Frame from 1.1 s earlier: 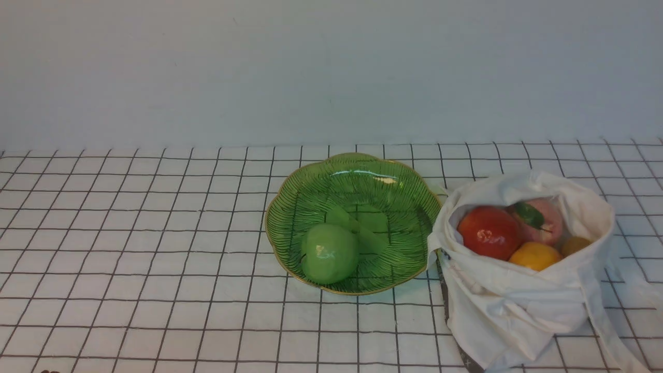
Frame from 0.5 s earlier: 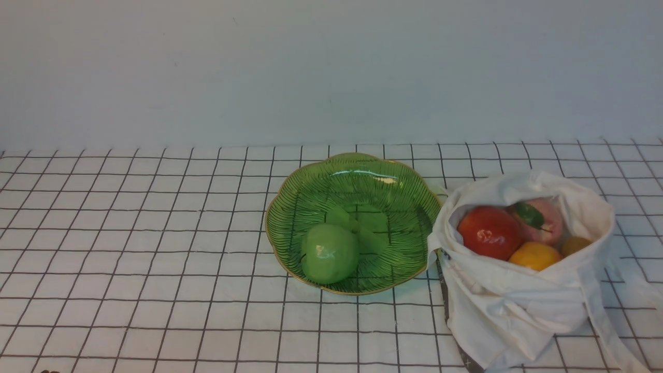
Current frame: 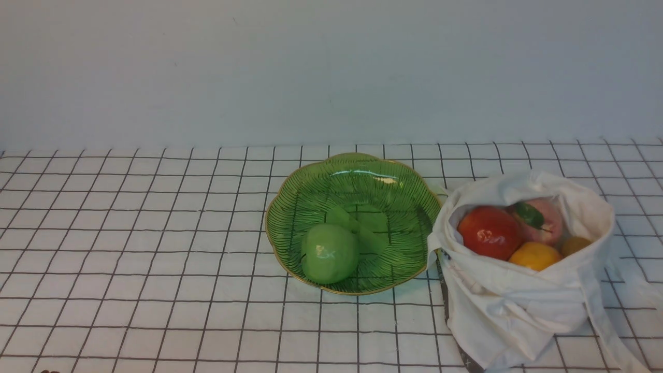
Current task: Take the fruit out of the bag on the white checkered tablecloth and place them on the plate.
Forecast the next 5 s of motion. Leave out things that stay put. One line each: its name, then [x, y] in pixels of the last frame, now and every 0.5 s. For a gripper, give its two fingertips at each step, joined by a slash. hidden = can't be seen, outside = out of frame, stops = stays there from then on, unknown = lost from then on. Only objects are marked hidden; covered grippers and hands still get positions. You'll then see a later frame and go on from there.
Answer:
red apple: [490, 233] [490, 233] [490, 233] [490, 233] [490, 233] [490, 233] [489, 236] [496, 233] [485, 172] [448, 138] [403, 169]
robot's right gripper: outside outside outside outside [607, 277]/[608, 277] [479, 216]/[520, 204] [464, 239]/[508, 228] [470, 238]/[507, 226] [520, 163]/[565, 147] [374, 157]/[410, 143] [364, 182]/[404, 167]

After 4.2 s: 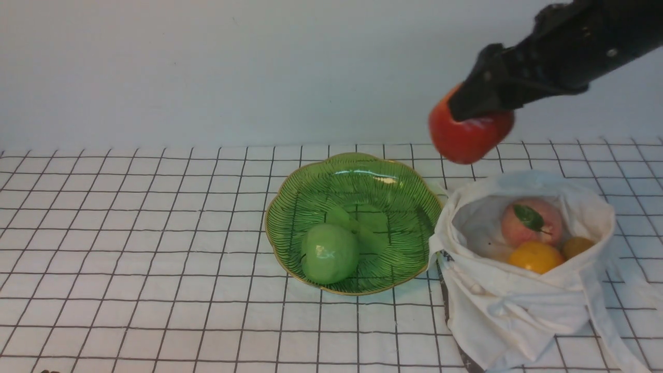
red apple: [471, 122] [427, 153] [383, 183] [347, 207] stops
robot's right gripper: [458, 109]/[500, 99] [364, 179]/[400, 166] [368, 170]/[406, 152] [438, 6]/[444, 3] outside outside outside outside outside outside outside

